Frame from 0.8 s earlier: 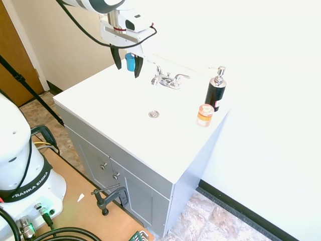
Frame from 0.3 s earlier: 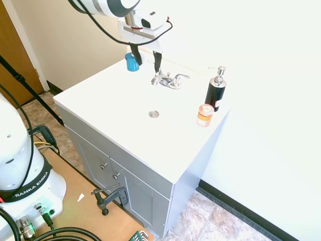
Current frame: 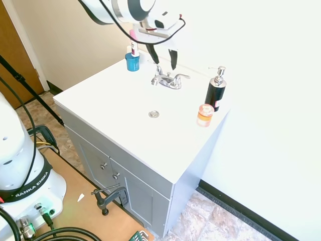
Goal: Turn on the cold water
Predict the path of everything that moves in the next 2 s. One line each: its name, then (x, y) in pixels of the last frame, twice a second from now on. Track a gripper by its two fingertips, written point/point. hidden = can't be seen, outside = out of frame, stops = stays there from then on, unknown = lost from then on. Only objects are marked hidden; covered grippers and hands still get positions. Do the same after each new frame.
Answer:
chrome faucet lever handle: (181, 78) (181, 78) (180, 78) (176, 80) (174, 80)
robot gripper with black fingers: (157, 64)/(174, 70) (179, 68)/(195, 71) (186, 75)/(201, 78) (185, 82)/(200, 84) (178, 79)/(193, 82)

